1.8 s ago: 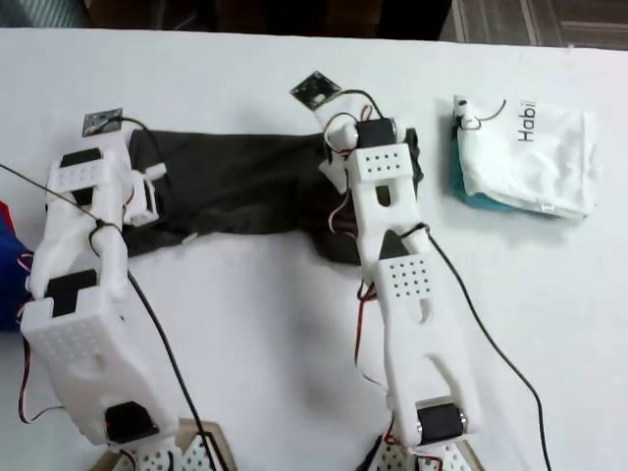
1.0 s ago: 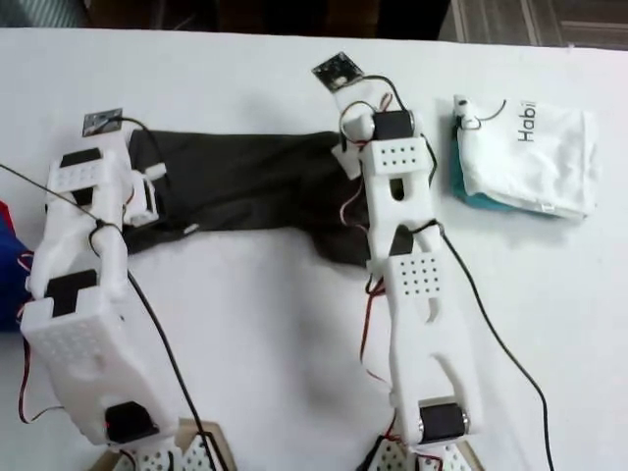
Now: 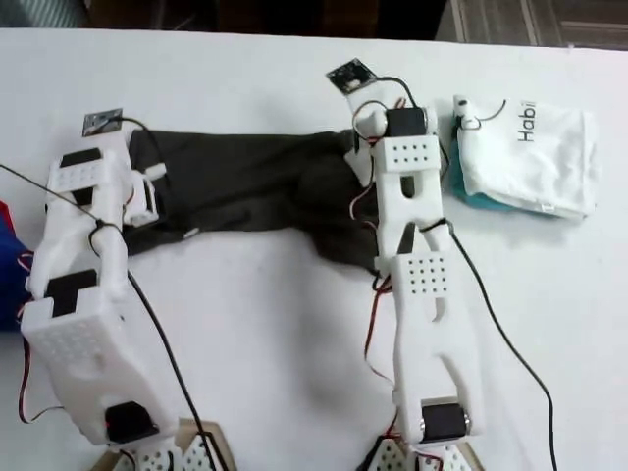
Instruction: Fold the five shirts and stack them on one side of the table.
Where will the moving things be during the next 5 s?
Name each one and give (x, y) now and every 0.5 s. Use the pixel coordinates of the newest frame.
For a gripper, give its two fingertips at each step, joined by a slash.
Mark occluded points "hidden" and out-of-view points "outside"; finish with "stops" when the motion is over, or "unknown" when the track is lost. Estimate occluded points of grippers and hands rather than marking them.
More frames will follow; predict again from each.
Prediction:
right gripper: (386, 174)/(380, 179) (390, 170)/(384, 175) (395, 167)/(389, 172) (394, 180)/(388, 184) (395, 173)/(389, 178) (392, 172)/(386, 177) (393, 150)/(387, 155) (406, 155)/(400, 160) (448, 161)/(434, 172) (439, 178)/(420, 191) (419, 188)/(413, 194)

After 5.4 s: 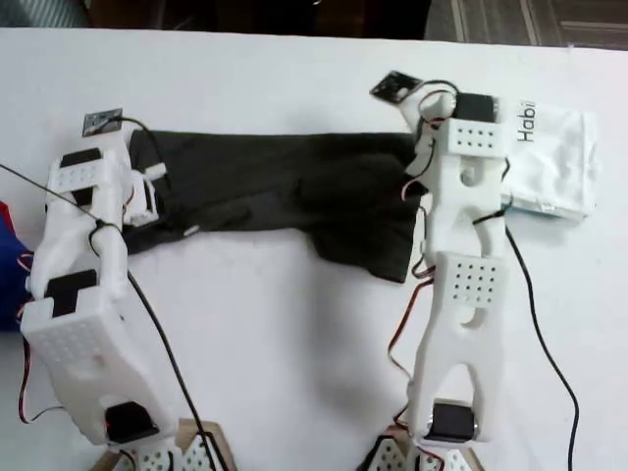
dark olive shirt: (278, 190) (279, 191) (278, 191) (277, 190) (277, 189) (275, 191) (275, 191) (275, 191) (273, 190) (265, 183) (257, 176)
right gripper: (437, 184)/(431, 190) (446, 190)/(440, 196) (421, 176)/(415, 181) (397, 161)/(391, 166) (378, 149)/(372, 154) (372, 157)/(364, 163) (395, 155)/(384, 163) (380, 213)/(368, 225) (370, 252)/(357, 265) (375, 211)/(365, 221) (381, 171)/(374, 178)

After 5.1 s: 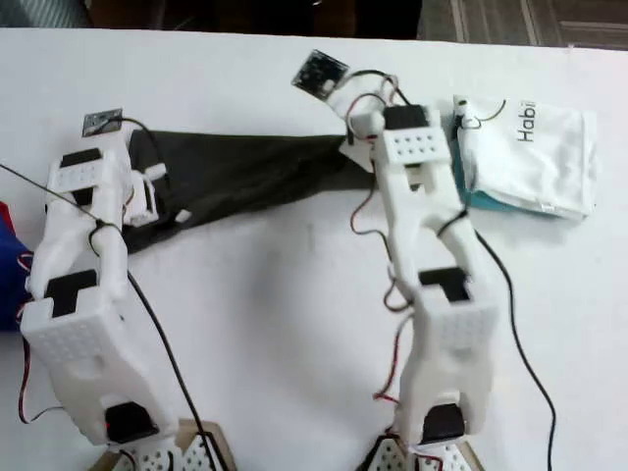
dark olive shirt: (255, 175) (256, 176) (257, 177) (257, 178) (257, 178) (257, 178) (257, 178) (257, 178) (258, 179) (232, 198) (229, 201)
left gripper: (134, 212)/(143, 211) (134, 212)/(143, 211) (134, 212)/(143, 211) (132, 211)/(141, 210) (130, 210)/(139, 209) (121, 203)/(133, 200) (103, 187)/(124, 181) (110, 182)/(137, 178) (129, 182)/(142, 181) (109, 201)/(116, 200) (135, 187)/(142, 187)
right gripper: (382, 163)/(376, 169) (382, 151)/(375, 156) (382, 139)/(375, 144) (389, 130)/(378, 137) (398, 122)/(382, 132) (419, 135)/(402, 146) (460, 180)/(444, 190) (466, 243)/(450, 253) (478, 263)/(462, 272) (468, 287)/(454, 294) (444, 310)/(432, 314)

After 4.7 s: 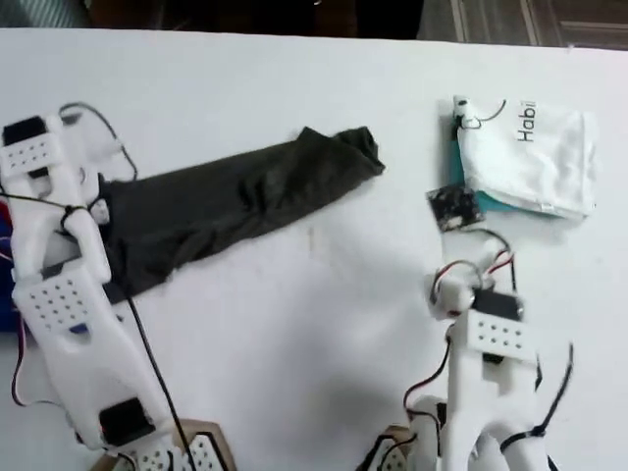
dark olive shirt: (214, 210) (238, 194) (299, 179) (308, 174) (311, 179) stops
left gripper: (91, 214)/(98, 212) (164, 170)/(171, 171) (297, 155)/(304, 157) (339, 144)/(346, 146) (331, 136)/(366, 145) (331, 152)/(354, 158) (332, 168)/(342, 171) (346, 180)/(354, 183) (356, 185)/(364, 189) (346, 173)/(354, 176) (216, 130)/(224, 131)
right gripper: (457, 300)/(444, 306) (435, 316)/(424, 320) (435, 313)/(424, 316) (435, 313)/(424, 316) (435, 313)/(424, 316) (435, 313)/(424, 316) (435, 313)/(424, 316) (435, 313)/(424, 316) (435, 313)/(424, 316) (435, 313)/(424, 316) (447, 291)/(435, 294)

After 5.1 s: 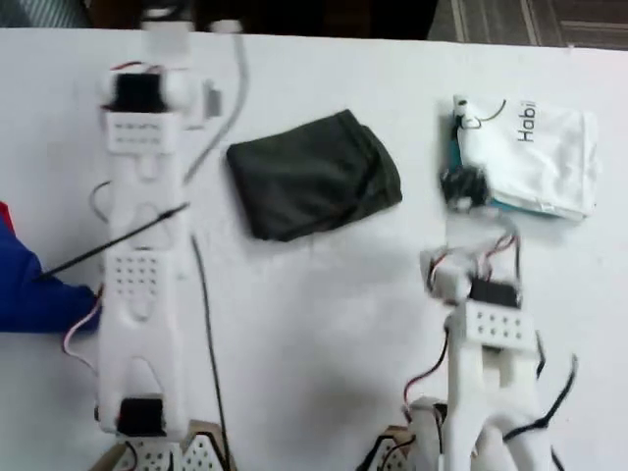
dark olive shirt: (311, 179) (311, 179) (329, 176) (321, 178) (318, 179) (311, 184) (310, 188) (310, 191) (310, 191) (314, 190) (325, 187)
left gripper: (184, 120)/(192, 120) (113, 137)/(122, 135) (100, 139)/(109, 137) stops
right gripper: (450, 286)/(438, 288) (389, 178)/(365, 184) (405, 203)/(391, 206) (412, 150)/(395, 154) (386, 167)/(372, 171) (363, 182)/(353, 186) (364, 170)/(350, 175) (364, 169)/(345, 174) (360, 182)/(338, 187) (363, 186)/(343, 192) (376, 179)/(367, 182)

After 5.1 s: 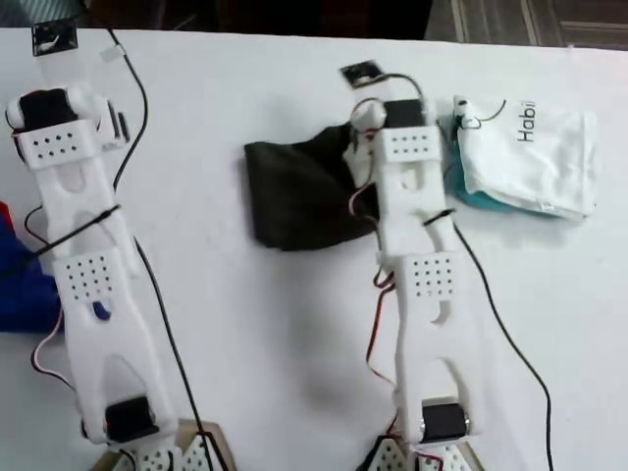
dark olive shirt: (327, 186) (408, 124) (478, 98) (521, 122) (536, 136) (538, 143) stops
left gripper: (100, 139)/(109, 137) (100, 139)/(109, 137) (100, 139)/(109, 137) (100, 139)/(109, 137) (100, 139)/(109, 137) (100, 140)/(109, 138) (59, 117)/(68, 114) (20, 134)/(28, 131) (1, 241)/(10, 237) (12, 290)/(31, 286) (22, 298)/(32, 296)
right gripper: (379, 178)/(372, 181) (432, 127)/(425, 130) (508, 114)/(501, 116) (558, 131)/(551, 133) (578, 153)/(571, 155) (600, 140)/(576, 140) (599, 160)/(577, 158) (619, 182)/(604, 178) (614, 155)/(599, 154) (537, 229)/(521, 232) (491, 310)/(476, 316)

